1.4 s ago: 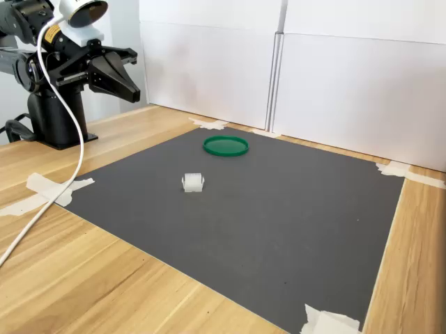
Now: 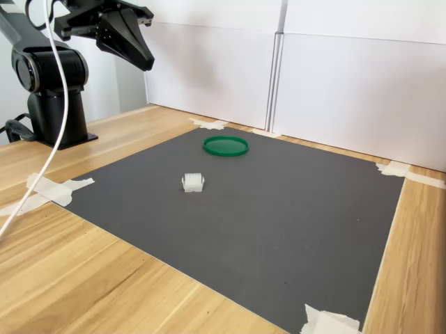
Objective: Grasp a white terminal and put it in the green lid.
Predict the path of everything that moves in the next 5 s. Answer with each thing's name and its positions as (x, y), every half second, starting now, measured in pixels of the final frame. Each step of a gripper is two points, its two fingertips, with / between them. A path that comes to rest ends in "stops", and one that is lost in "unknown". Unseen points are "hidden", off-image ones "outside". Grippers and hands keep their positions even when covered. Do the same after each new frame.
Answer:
black robot gripper: (148, 65)/(150, 64) (161, 87)/(162, 85) (174, 108)/(174, 106) (187, 129)/(186, 127) (191, 139)/(184, 132) (195, 149)/(183, 137) (200, 166)/(185, 150) (200, 180)/(185, 163) (199, 190)/(186, 173) (197, 192)/(189, 178) (196, 184)/(191, 176)

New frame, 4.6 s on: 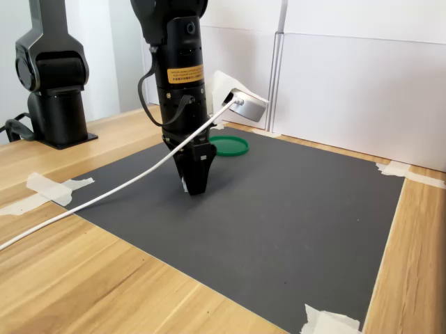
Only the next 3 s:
white terminal: (193, 182) (193, 175) (217, 137) (225, 128) (223, 138) stops
black robot gripper: (197, 193)/(190, 179) (195, 182)/(191, 175) (221, 141)/(214, 138) (231, 130)/(220, 127) (237, 120)/(221, 118) (249, 58)/(238, 61) outside

